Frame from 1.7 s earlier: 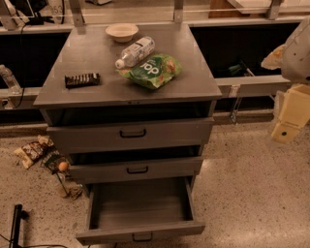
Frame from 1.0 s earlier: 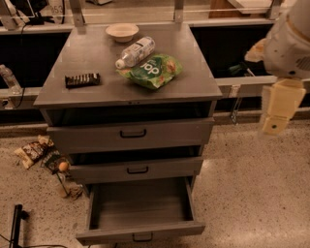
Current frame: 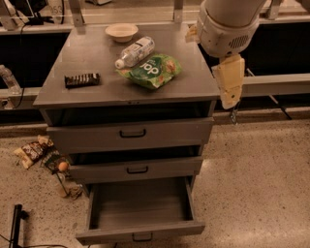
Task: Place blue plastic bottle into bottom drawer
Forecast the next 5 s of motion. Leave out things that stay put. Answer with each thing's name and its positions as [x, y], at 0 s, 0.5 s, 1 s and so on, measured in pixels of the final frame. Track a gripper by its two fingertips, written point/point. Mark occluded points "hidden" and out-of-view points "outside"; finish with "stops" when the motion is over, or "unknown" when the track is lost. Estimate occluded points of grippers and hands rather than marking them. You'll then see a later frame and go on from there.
robot gripper with yellow fingers: [186, 39]/[228, 107] [172, 30]/[217, 91] [158, 21]/[207, 75] [147, 22]/[197, 64] [136, 22]/[187, 54] [127, 24]/[179, 46] [112, 23]/[164, 44] [98, 25]/[149, 46] [93, 37]/[144, 56] [104, 44]/[148, 60] [113, 44]/[145, 56]

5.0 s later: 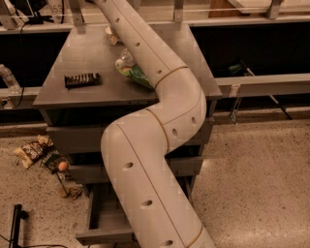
clear plastic bottle with white cap: [135, 51] [132, 51] [130, 51] [129, 51] [128, 51] [127, 52] [131, 43] [134, 31] [132, 20] [124, 26] [122, 24]
robot gripper with yellow fingers: [113, 44]/[145, 56] [116, 48]/[142, 56] [116, 50]/[140, 56] [115, 51]/[139, 57] [114, 51]/[138, 57] [113, 51]/[137, 58] [118, 40]/[140, 48] [124, 24]/[144, 36] [123, 11]/[142, 29] [111, 17]/[131, 38] [109, 15]/[129, 37]

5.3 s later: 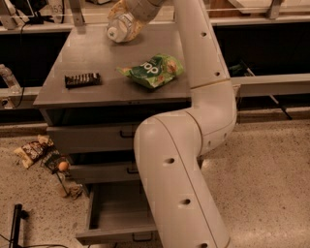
clear plastic bottle with white cap: [122, 27] [118, 34] [113, 40] [109, 51] [107, 55] [107, 50] [113, 31] [106, 54] [100, 76] [95, 98] [84, 121]
robot gripper with yellow fingers: [109, 18]/[129, 39] [106, 24]/[127, 45] [103, 31]/[124, 50] [99, 42]/[119, 61] [97, 46]/[118, 66] [95, 40]/[118, 62] [97, 19]/[124, 48] [90, 40]/[115, 70] [86, 62]/[110, 92] [81, 85]/[105, 113] [74, 107]/[94, 138]

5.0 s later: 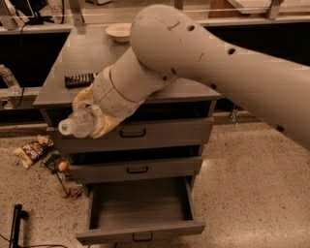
clear plastic bottle with white cap: [84, 121] [76, 154] [69, 191] [81, 203] [91, 212] [111, 212] [124, 208] [127, 201] [129, 201] [138, 200] [141, 196]
robot gripper with yellow fingers: [74, 107]/[94, 138] [70, 137]/[84, 171] [66, 174]/[77, 212] [78, 186]/[87, 222] [90, 196]/[96, 231] [110, 198]/[116, 229] [122, 197]/[126, 222] [125, 190]/[129, 214] [127, 191]/[131, 214] [136, 190]/[137, 210] [140, 187]/[140, 206]

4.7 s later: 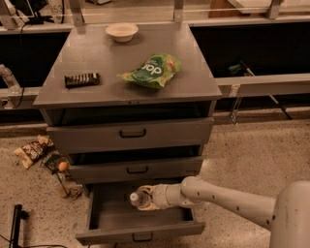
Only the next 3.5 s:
robot gripper with yellow fingers: [139, 189]/[139, 209] [141, 185]/[141, 205] [143, 186]/[141, 203] [144, 188]/[140, 205] [146, 184]/[141, 211] [152, 180]/[142, 216] [161, 179]/[147, 218] [167, 179]/[151, 219]

